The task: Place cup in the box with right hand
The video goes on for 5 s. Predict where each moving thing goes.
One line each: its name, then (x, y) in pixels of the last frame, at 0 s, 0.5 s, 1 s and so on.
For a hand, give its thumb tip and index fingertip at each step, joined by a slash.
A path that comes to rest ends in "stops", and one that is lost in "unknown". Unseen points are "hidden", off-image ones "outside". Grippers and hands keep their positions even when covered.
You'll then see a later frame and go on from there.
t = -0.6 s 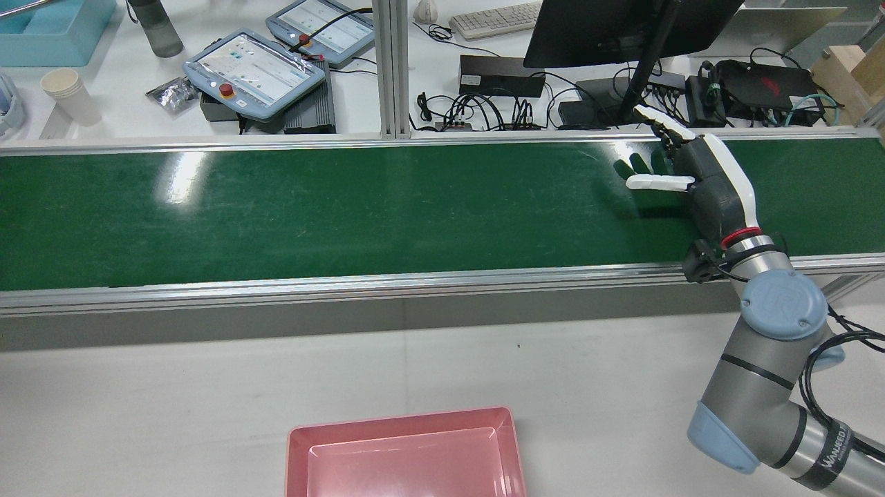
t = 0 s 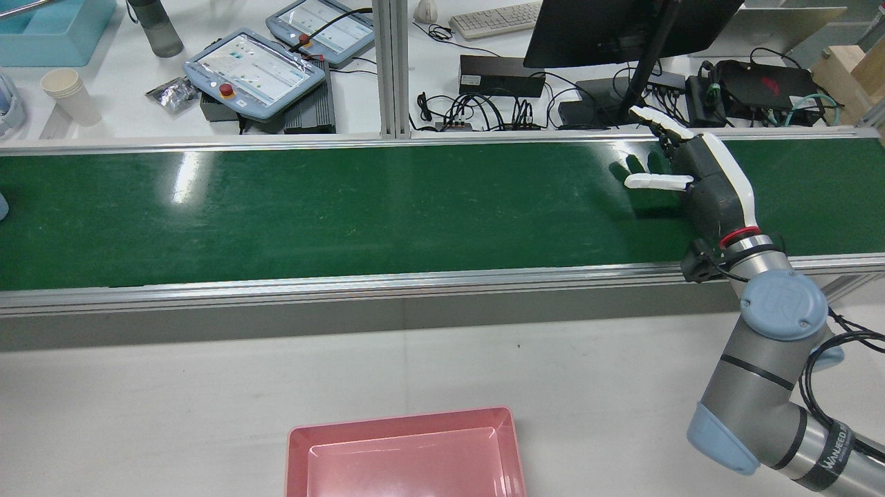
blue cup: (0, 189) (25, 187) (51, 185) (94, 183) (140, 182) (188, 180) (235, 178) (280, 177) (325, 176) (368, 175) (411, 173)

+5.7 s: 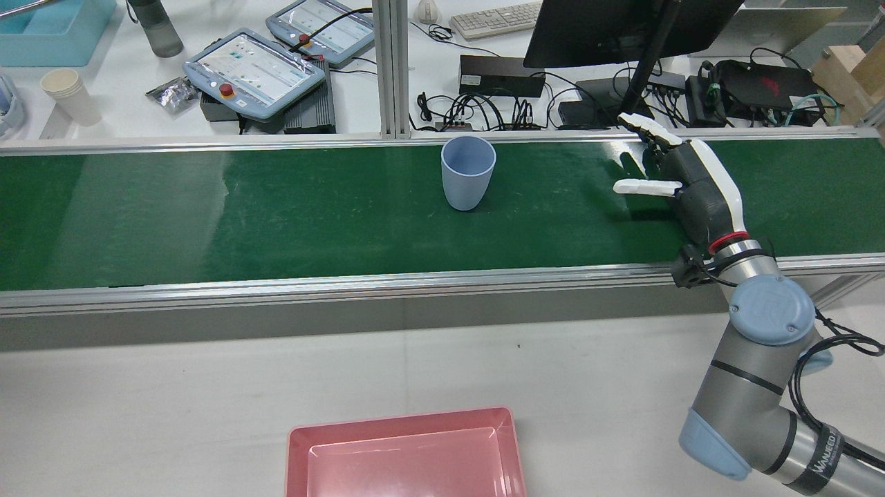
blue cup: (467, 171) (508, 170) (548, 169) (589, 168) (630, 162) (663, 155) (675, 143) (643, 151) (521, 280) (448, 393) (413, 455)
robot hand: (614, 186)/(618, 116) (613, 187)/(617, 119) (613, 188)/(615, 121) (613, 189)/(614, 124) (619, 171)/(625, 117) (633, 153)/(641, 112) (650, 136)/(653, 107) (615, 154)/(598, 114) (486, 313)/(465, 246) (419, 440)/(399, 369) (411, 496)/(365, 394)

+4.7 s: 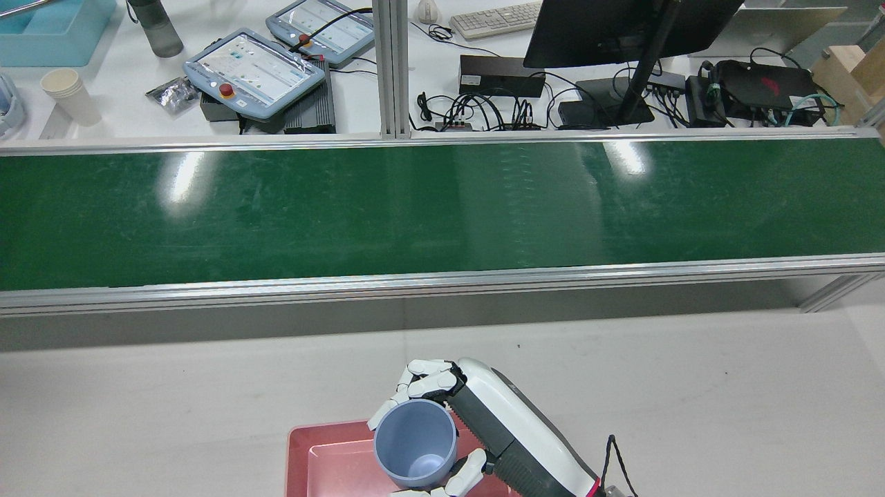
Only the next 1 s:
blue cup: (416, 445) (410, 464) (402, 477)
robot hand: (391, 496)/(371, 425) (427, 496)/(361, 366) (442, 496)/(382, 327)

